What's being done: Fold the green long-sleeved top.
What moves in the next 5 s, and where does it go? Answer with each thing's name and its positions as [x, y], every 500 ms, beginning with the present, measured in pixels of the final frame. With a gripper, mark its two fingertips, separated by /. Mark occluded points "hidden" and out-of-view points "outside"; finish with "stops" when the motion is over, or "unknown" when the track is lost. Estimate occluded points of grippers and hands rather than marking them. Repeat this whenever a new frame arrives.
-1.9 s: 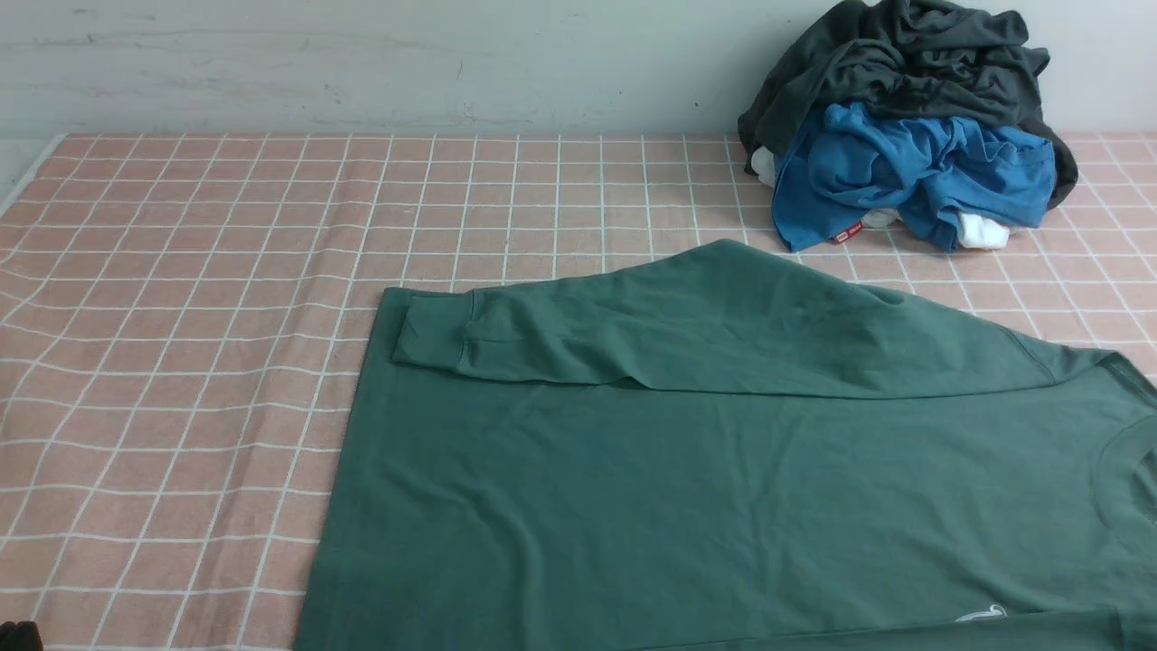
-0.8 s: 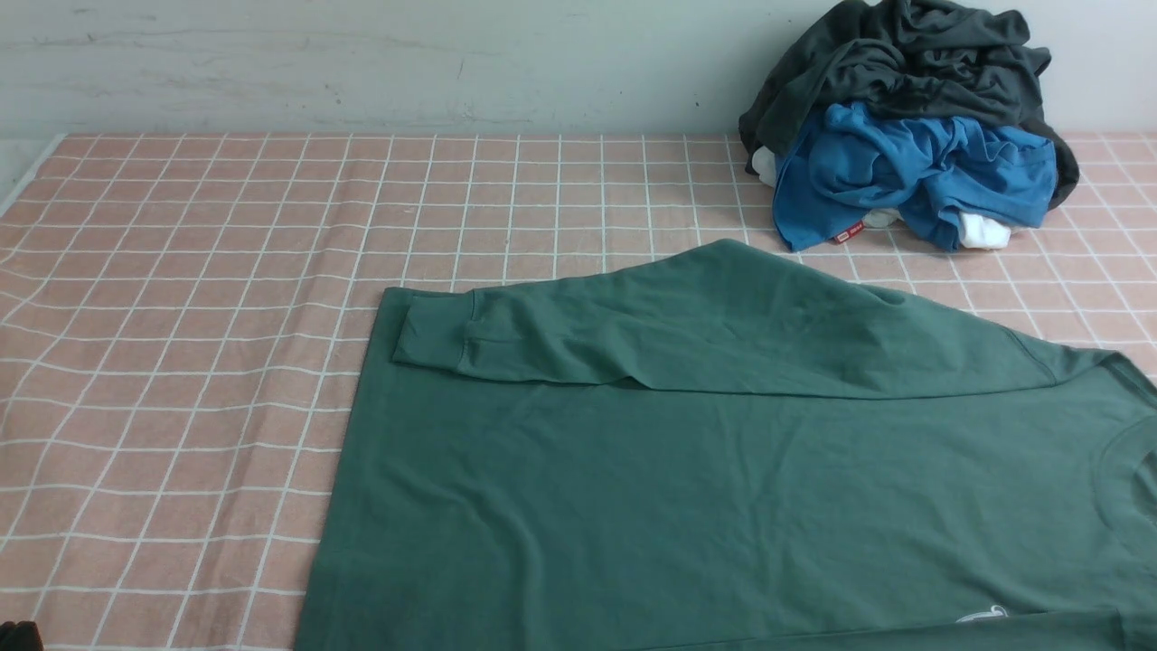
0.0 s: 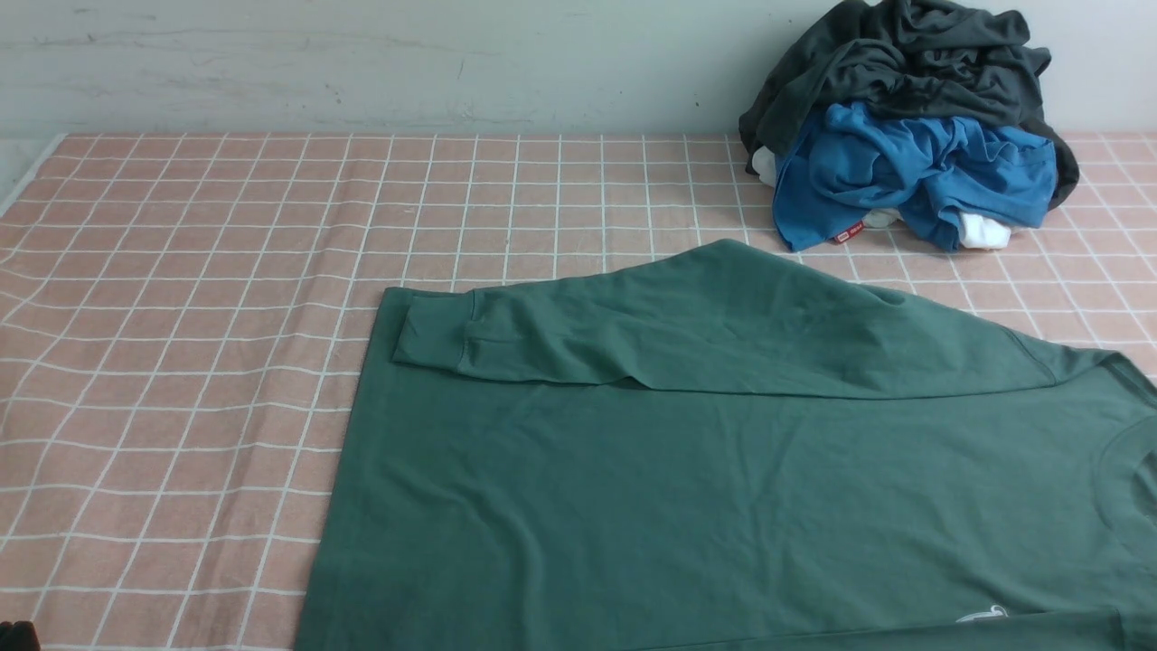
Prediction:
robot's left gripper: [25, 649]/[26, 649] [119, 627]/[119, 627] [100, 583]/[100, 583] [150, 583]/[151, 584] outside outside [410, 510]/[411, 512] [401, 511]/[402, 513] [404, 507]/[405, 509] [404, 507]/[405, 509] [425, 458]/[426, 460]
robot's right gripper: outside outside outside outside [1083, 649]/[1083, 649] [1078, 607]/[1078, 607] [1103, 584]/[1106, 583] [1051, 633]/[1115, 625] [1086, 612]/[1155, 605] [1136, 626]/[1137, 626] outside

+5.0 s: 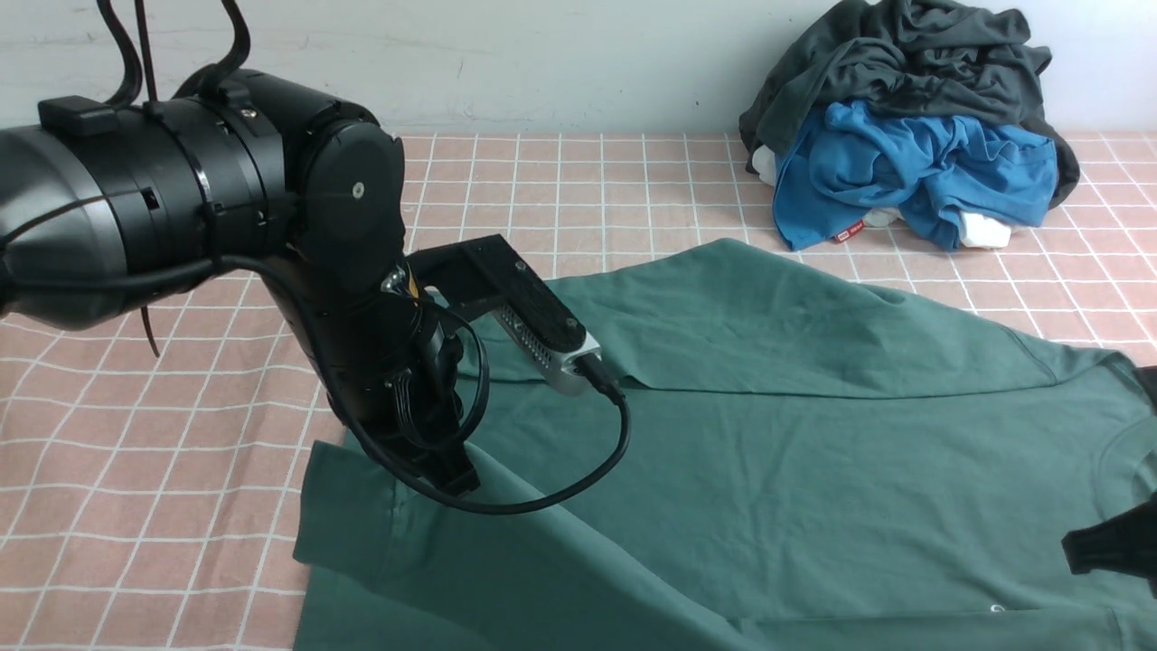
robot's left gripper: [425, 458]/[426, 460] [426, 467]/[427, 469] [426, 468]/[428, 470] [453, 426]/[454, 428] [471, 381]/[488, 405] [393, 285]/[455, 313] [413, 323]/[465, 337] [458, 292]/[460, 292] [393, 275]/[396, 275] [318, 592]/[332, 593] outside
robot's right gripper: outside [1090, 614]/[1155, 616] [1112, 623]/[1118, 623] outside outside outside [1152, 405]/outside [1145, 398]/outside [1106, 377]/outside [1057, 398]/[1112, 399] [950, 592]/[994, 558]

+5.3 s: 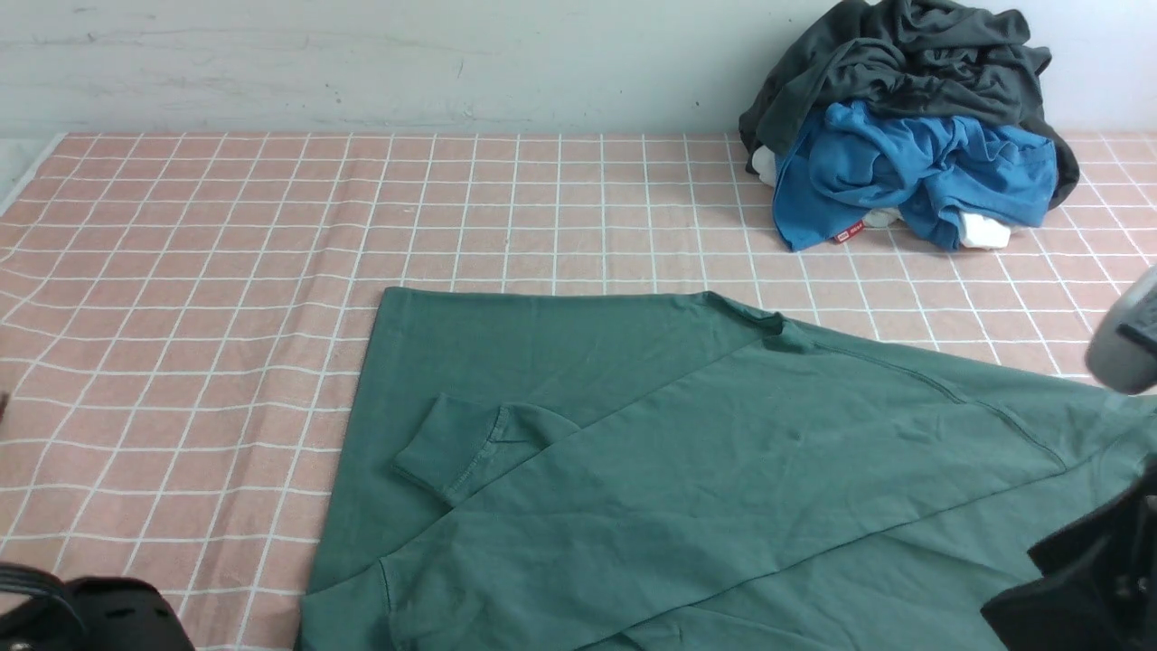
green long-sleeved top: [721, 490] [721, 490] [721, 490] [721, 490] [721, 490] [717, 492] [707, 497] [694, 503] [694, 503] [694, 503] [697, 493]
robot's left gripper: outside outside outside outside outside outside outside outside outside outside [245, 614]/[247, 617]
robot's right gripper: [1005, 618]/[1047, 571] [1049, 609]/[1094, 562] [1055, 606]/[1100, 559] [1063, 598]/[1109, 551] [1071, 591]/[1117, 543] [1071, 591]/[1117, 543] [1076, 590]/[1119, 539] outside outside outside [1115, 516]/[1116, 514]

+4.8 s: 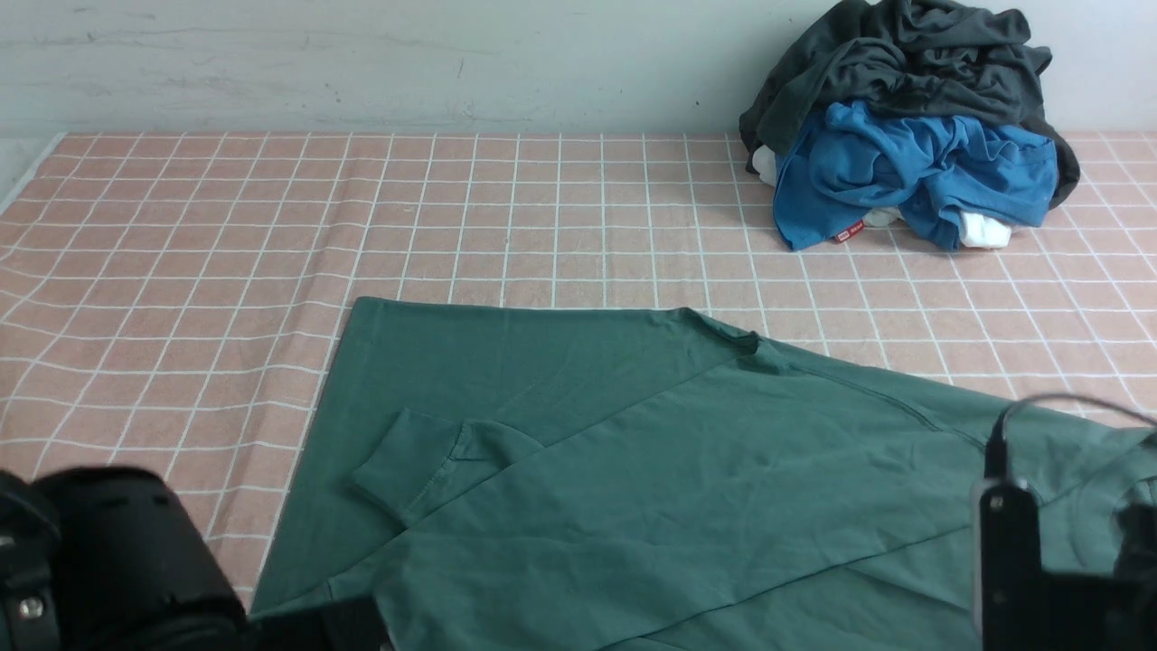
green long-sleeved top: [694, 503] [698, 475] [700, 446] [701, 416] [703, 421] [708, 425] [721, 423] [733, 422] [729, 413] [656, 413] [616, 430]
robot's left gripper: outside [252, 380]/[254, 382] [316, 288]/[318, 289] [339, 295]/[342, 298] [289, 276]/[337, 301] [388, 430]/[391, 432] [389, 477]/[389, 477] [389, 473]/[389, 473] [319, 301]/[319, 301] [148, 171]/[148, 171] [139, 178]/[139, 178]
robot's right gripper: outside [1085, 387]/[1086, 386] [1002, 338]/[1003, 337] [965, 336]/[967, 333] [979, 305]/[1029, 289] outside [1116, 478]/outside outside outside [579, 277]/[581, 276] [390, 414]/[429, 392]

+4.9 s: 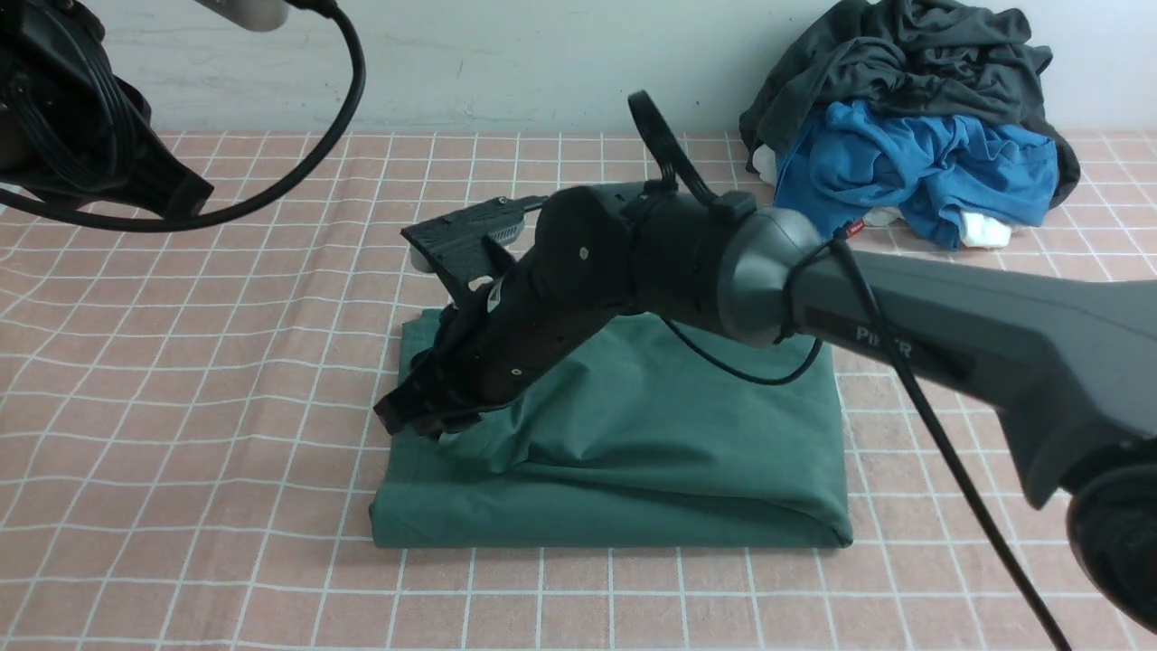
robot's left gripper: [139, 177]/[139, 177] [139, 179]/[139, 179] [66, 366]/[66, 366] outside outside outside outside outside outside outside outside
robot's right gripper: [417, 415]/[439, 404] [516, 372]/[561, 336] [470, 382]/[510, 355] [618, 212]/[635, 198] [987, 283]/[994, 275] outside outside outside stops

